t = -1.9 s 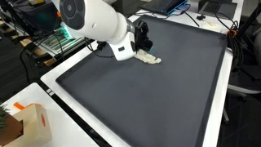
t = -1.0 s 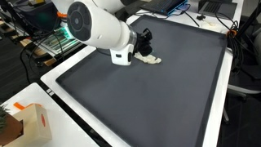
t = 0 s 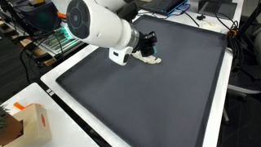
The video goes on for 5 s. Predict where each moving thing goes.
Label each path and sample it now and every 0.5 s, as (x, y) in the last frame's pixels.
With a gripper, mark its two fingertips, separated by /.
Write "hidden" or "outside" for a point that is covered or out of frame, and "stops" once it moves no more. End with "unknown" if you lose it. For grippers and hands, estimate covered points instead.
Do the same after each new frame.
teal plastic spoon: (153, 50) (155, 49) (155, 48) (152, 45) (147, 41) (141, 33) (137, 24) (133, 16) (129, 13) (128, 14) (128, 16)
gripper: (144, 49)/(152, 45) (146, 47)/(155, 44) (147, 45)/(156, 42) (145, 41)/(155, 39) (140, 33)/(152, 31) (136, 23)/(148, 21) (131, 11)/(144, 9) (129, 1)/outside outside outside outside

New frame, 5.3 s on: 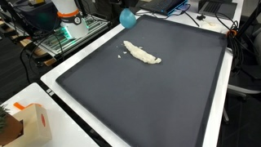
teal plastic spoon: (127, 17) (128, 24) (128, 28) (131, 32) (132, 38) (133, 44) (133, 46) stops
gripper: (122, 9)/(128, 1) (125, 23)/(126, 12) (122, 30)/(123, 19) (124, 36)/(125, 25) (125, 41)/(126, 32) (124, 48)/(126, 39) (124, 50)/(126, 41) stops

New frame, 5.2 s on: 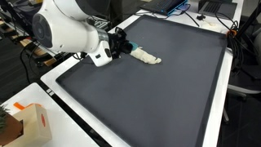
teal plastic spoon: (132, 46) (132, 46) (132, 46) (131, 45) (130, 43) (129, 41) (127, 36) (125, 32) (123, 29) (122, 26) (119, 26)
gripper: (124, 50)/(127, 42) (124, 49)/(126, 40) (124, 48)/(126, 40) (123, 47)/(126, 38) (124, 42)/(127, 33) (124, 40)/(128, 31) (122, 32)/(128, 25) (120, 27)/(127, 20) (120, 22)/(128, 17) (118, 16)/(126, 13) (119, 13)/(126, 10)

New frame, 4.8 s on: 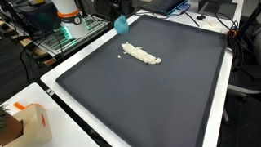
teal plastic spoon: (122, 24) (115, 29) (108, 35) (103, 40) (102, 45) (108, 47) (114, 49) (119, 51) (126, 53) (136, 54) (146, 55)
gripper: (119, 13)/(126, 10) (117, 18)/(126, 17) (110, 25)/(120, 28) (103, 28)/(113, 33) (105, 34)/(114, 39) (110, 37)/(118, 43) (118, 39)/(125, 43) (125, 40)/(130, 43) (132, 41)/(137, 45) (142, 41)/(146, 45) (154, 42)/(157, 45)

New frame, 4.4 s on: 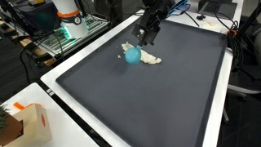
teal plastic spoon: (134, 54) (144, 55) (154, 55) (162, 55) (162, 51) (162, 47) (157, 41) (151, 37) (146, 34) (141, 34) (139, 34)
gripper: (140, 41)/(144, 45) (152, 42)/(155, 45) (162, 42)/(165, 43) (164, 43)/(167, 42) (163, 42)/(166, 39) (161, 39)/(164, 34) (156, 37)/(159, 30) (150, 33)/(153, 26) (144, 31)/(148, 23) (139, 32)/(143, 24) (136, 33)/(140, 25)

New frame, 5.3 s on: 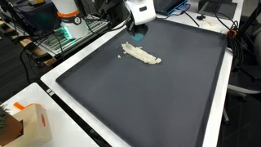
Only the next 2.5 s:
teal plastic spoon: (138, 35) (137, 34) (138, 31) (138, 27) (140, 20) (142, 14)
gripper: (135, 34)/(140, 26) (135, 33)/(140, 25) (135, 29)/(141, 22) (137, 22)/(143, 17) (139, 13)/(144, 9) outside

